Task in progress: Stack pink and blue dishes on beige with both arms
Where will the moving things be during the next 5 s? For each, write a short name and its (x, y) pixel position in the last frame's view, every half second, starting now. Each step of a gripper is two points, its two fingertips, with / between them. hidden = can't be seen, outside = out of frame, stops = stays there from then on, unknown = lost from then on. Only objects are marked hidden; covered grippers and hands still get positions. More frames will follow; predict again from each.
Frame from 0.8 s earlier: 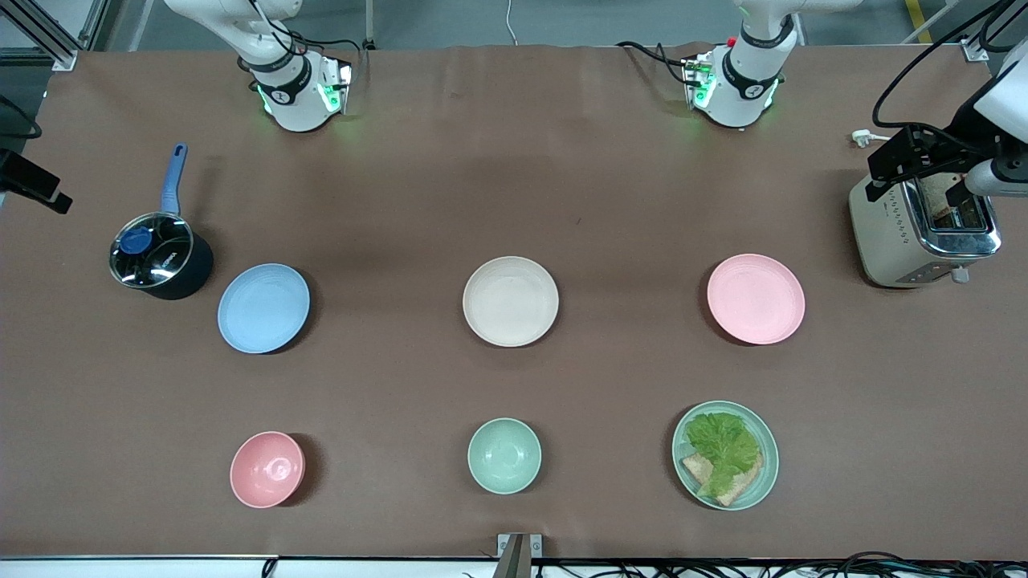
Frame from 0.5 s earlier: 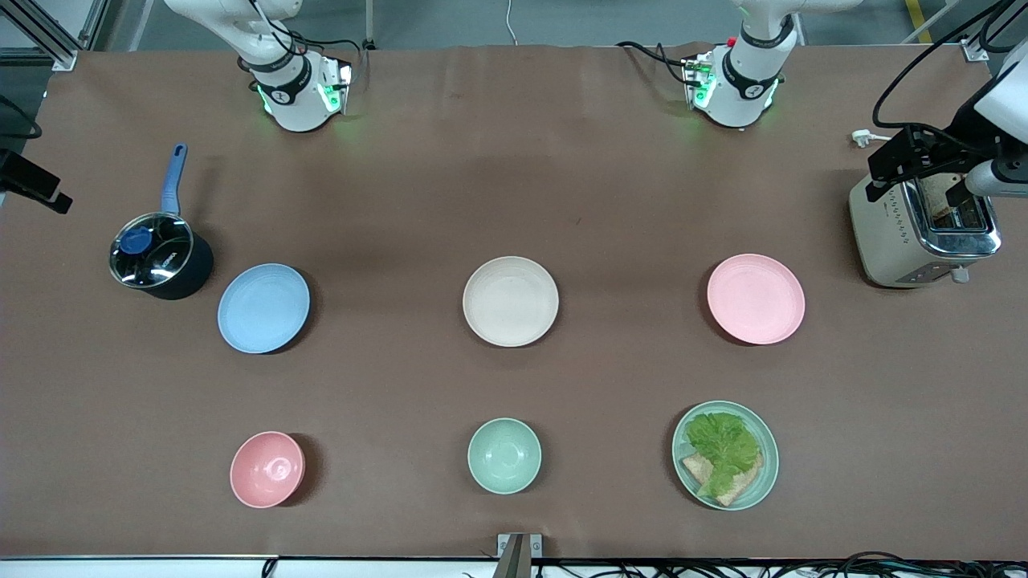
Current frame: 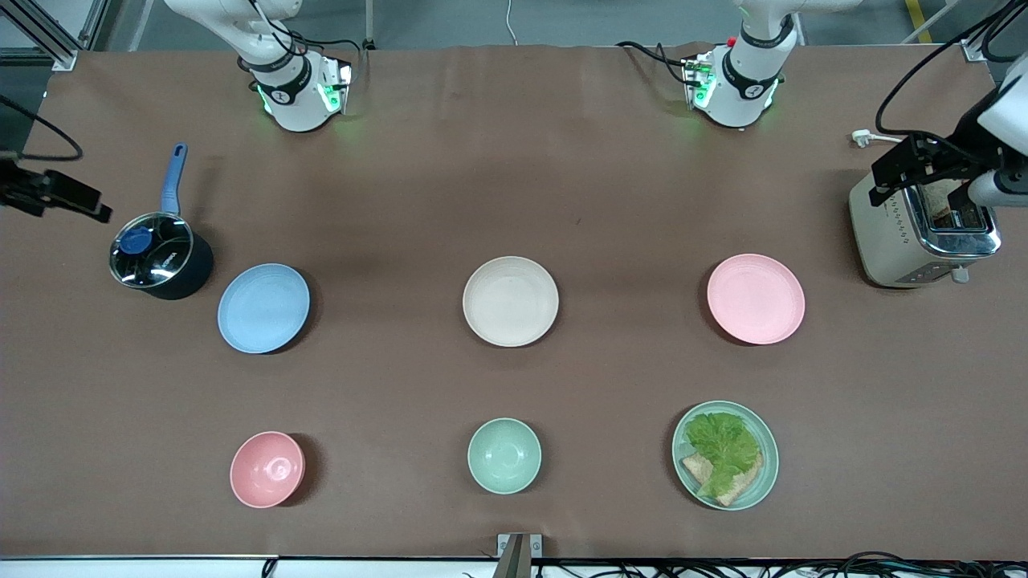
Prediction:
pink plate: (757, 299) (757, 299) (757, 299) (755, 299) (750, 300) (725, 299) (647, 285) (565, 281) (543, 289) (520, 297) (511, 300)
blue plate: (263, 308) (263, 308) (263, 308) (263, 308) (265, 308) (262, 308) (243, 307) (267, 306) (344, 296) (421, 285) (468, 284)
robot's left gripper: (875, 201)/(947, 204) (873, 265)/(927, 270) (815, 301)/(856, 308) (791, 312)/(821, 317) (784, 311)/(793, 313) (788, 314)/(791, 315) (680, 292)/(683, 293) (598, 285)/(601, 285) (563, 294)/(566, 294) (552, 291)/(584, 291) (679, 317)/(733, 312)
robot's right gripper: (47, 211)/(108, 217) (147, 278)/(193, 281) (179, 309)/(214, 305) (205, 316)/(232, 310) (220, 313)/(239, 309) (230, 310)/(232, 310) (185, 308)/(187, 307) (224, 303)/(227, 303) (305, 300)/(308, 300) (380, 280)/(382, 281) (448, 276)/(451, 277)

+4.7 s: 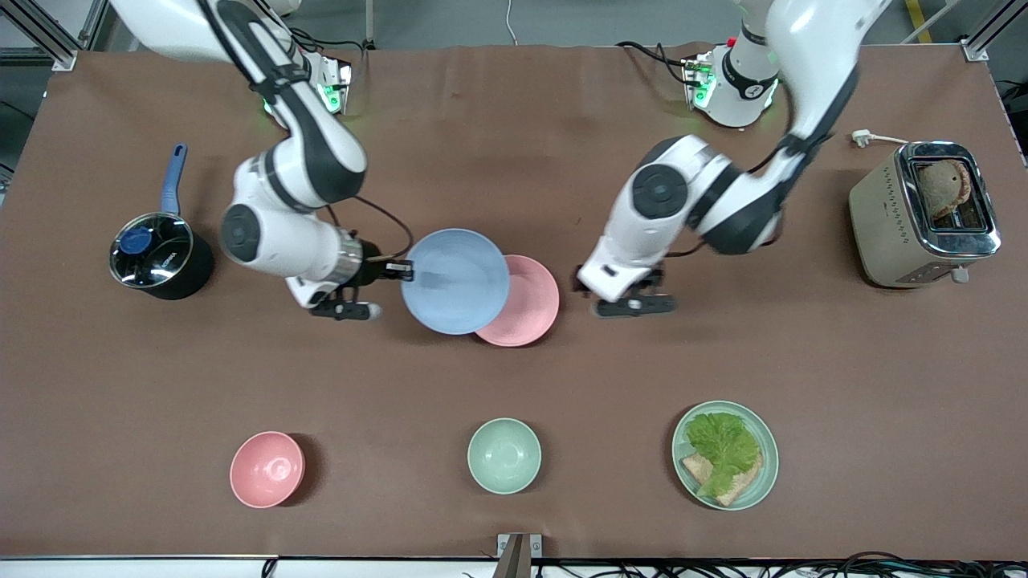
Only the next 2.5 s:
blue plate: (455, 281) (477, 286) (500, 291) (511, 294) stops
robot's left gripper: (587, 293)/(633, 290) (752, 313)/(810, 311) (894, 241)/(971, 242) (922, 201)/(999, 202) (918, 197)/(993, 198) (925, 190)/(1001, 189)
robot's right gripper: (409, 276)/(411, 276) (467, 278)/(469, 278) (469, 282)/(479, 282) (418, 297)/(456, 296) (242, 289)/(292, 295) (27, 247)/(89, 252)

